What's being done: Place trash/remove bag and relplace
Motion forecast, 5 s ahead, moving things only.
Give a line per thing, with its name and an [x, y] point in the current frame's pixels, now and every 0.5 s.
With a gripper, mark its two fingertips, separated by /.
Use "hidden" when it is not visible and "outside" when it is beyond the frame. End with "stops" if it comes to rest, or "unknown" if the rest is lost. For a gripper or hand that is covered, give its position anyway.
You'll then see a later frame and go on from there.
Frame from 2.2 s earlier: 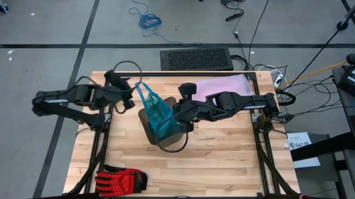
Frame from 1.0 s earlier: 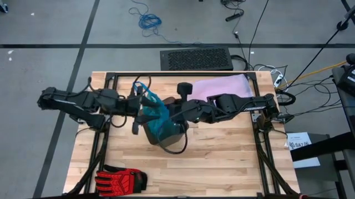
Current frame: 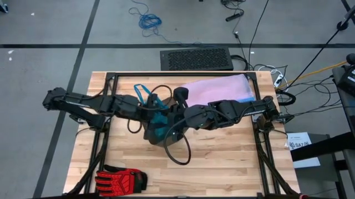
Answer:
robot's left gripper: [171, 114]/[170, 124] [174, 121]/[174, 121] [173, 123]/[173, 123] [172, 124]/[172, 124] [166, 119]/[165, 121] [165, 114]/[163, 123] [156, 106]/[155, 115] [145, 96]/[146, 105] [143, 94]/[145, 103] [144, 94]/[146, 103] [142, 93]/[144, 100]
robot's right gripper: [159, 110]/[159, 110] [161, 112]/[161, 112] [167, 110]/[167, 110] [172, 110]/[172, 110] [171, 108]/[171, 108] [172, 106]/[172, 106] [173, 103]/[173, 103] [160, 91]/[160, 91] [151, 78]/[152, 77] [149, 85]/[150, 78] [168, 78]/[170, 71]

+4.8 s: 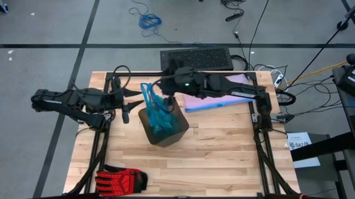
blue drawstring trash bag: [160, 115] [160, 115] [160, 115] [160, 115] [160, 115] [154, 118] [137, 125] [132, 130] [130, 132] [132, 130] [133, 117]
translucent brown trash bin: [164, 122] [164, 122] [164, 122] [163, 122] [163, 122] [157, 124] [142, 129] [133, 135] [128, 137] stops
robot's left gripper: [142, 93]/[144, 100] [145, 95]/[147, 102] [140, 94]/[140, 94] [136, 98]/[136, 98] [136, 95]/[137, 96] [136, 94]/[138, 99] [136, 94]/[138, 99] [136, 94]/[138, 99] [133, 91]/[134, 96] [124, 86]/[126, 91] [115, 81]/[117, 86]
robot's right gripper: [156, 81]/[158, 73] [183, 82]/[183, 81] [193, 99]/[193, 99] [192, 111]/[192, 111] [179, 120]/[179, 116] [164, 126]/[166, 116] [143, 131]/[144, 120] [131, 136]/[131, 129] [143, 129]/[143, 129] [141, 129]/[141, 129] [139, 110]/[139, 110]

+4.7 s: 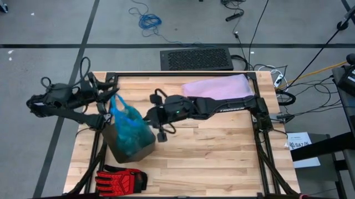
blue drawstring trash bag: [131, 128] [134, 107] [158, 69] [139, 71] [147, 80] [144, 71] [144, 70] [138, 74] [138, 80] [137, 81] [134, 81]
robot's left gripper: [119, 84]/[121, 89] [115, 81]/[117, 86] [116, 82]/[118, 87] [117, 84]/[118, 89] [117, 84]/[118, 89] [117, 84]/[118, 89] [120, 86]/[121, 91] [120, 86]/[122, 91] [121, 87]/[122, 92] [121, 89]/[123, 94] [122, 92]/[123, 97]
robot's right gripper: [139, 122]/[139, 122] [145, 89]/[145, 89] [151, 54]/[151, 54] [145, 61]/[145, 61] [143, 65]/[143, 65] [142, 57]/[142, 57] [140, 62]/[140, 62] [138, 61]/[138, 61] [137, 70]/[138, 68] [133, 72]/[137, 67] [129, 77]/[133, 69]

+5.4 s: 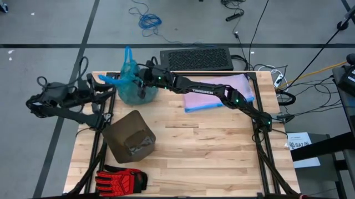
blue drawstring trash bag: [134, 83] [131, 90] [129, 97] [128, 104] [128, 108] [128, 110] [127, 112] [131, 106] [130, 97] [130, 96] [131, 100]
translucent brown trash bin: [129, 137] [129, 137] [128, 138] [126, 141] [125, 143] stops
robot's left gripper: [117, 86]/[118, 91] [106, 74]/[109, 79] [104, 77]/[104, 77] [106, 83]/[106, 83] [111, 86]/[115, 90] [114, 86]/[119, 89] [117, 84]/[122, 87] [121, 81]/[121, 81] [119, 80]/[119, 80] [118, 77]/[118, 77] [124, 85]/[125, 85]
robot's right gripper: [130, 79]/[131, 75] [127, 86]/[127, 86] [125, 97]/[125, 97] [123, 104]/[123, 104] [123, 108]/[123, 108] [122, 111]/[122, 111] [122, 114]/[122, 114] [127, 102]/[127, 102] [131, 83]/[131, 83] [137, 78]/[137, 78] [135, 81]/[137, 77]

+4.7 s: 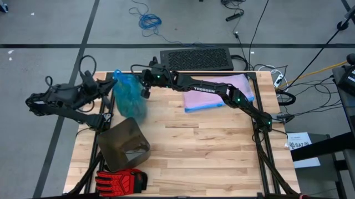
robot's left gripper: [120, 80]/[120, 80] [126, 84]/[128, 87] [129, 84]/[132, 92] [125, 88]/[127, 93] [124, 87]/[124, 87] [122, 83]/[122, 83] [120, 81]/[120, 81] [123, 79]/[123, 79] [117, 73]/[117, 73] [120, 80]/[121, 83] [121, 78]/[127, 86]
robot's right gripper: [136, 78]/[137, 77] [135, 82]/[137, 77] [136, 83]/[138, 78] [137, 84]/[139, 79] [146, 88]/[146, 82] [139, 102]/[138, 97] [134, 99]/[136, 89] [133, 97]/[134, 93] [139, 90]/[139, 90] [139, 90]/[139, 90] [136, 91]/[136, 91]

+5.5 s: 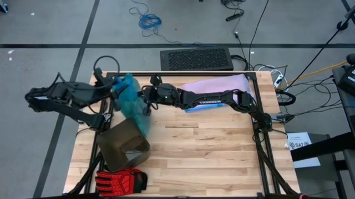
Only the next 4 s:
blue drawstring trash bag: [133, 102] [134, 100] [135, 102] [137, 108] [138, 112] [136, 111] [135, 107] [139, 107] [145, 106]
robot's left gripper: [128, 80]/[131, 86] [126, 73]/[126, 73] [123, 73]/[123, 73] [126, 77]/[126, 77] [129, 82]/[129, 82] [132, 80]/[132, 80] [132, 79]/[132, 79] [130, 79]/[130, 79] [128, 78]/[128, 78]
robot's right gripper: [135, 93]/[135, 93] [138, 92]/[138, 92] [140, 92]/[140, 90] [148, 101]/[145, 91] [140, 106]/[135, 97] [132, 105]/[132, 104] [136, 101]/[136, 101] [139, 99]/[139, 97] [146, 98]/[146, 87]

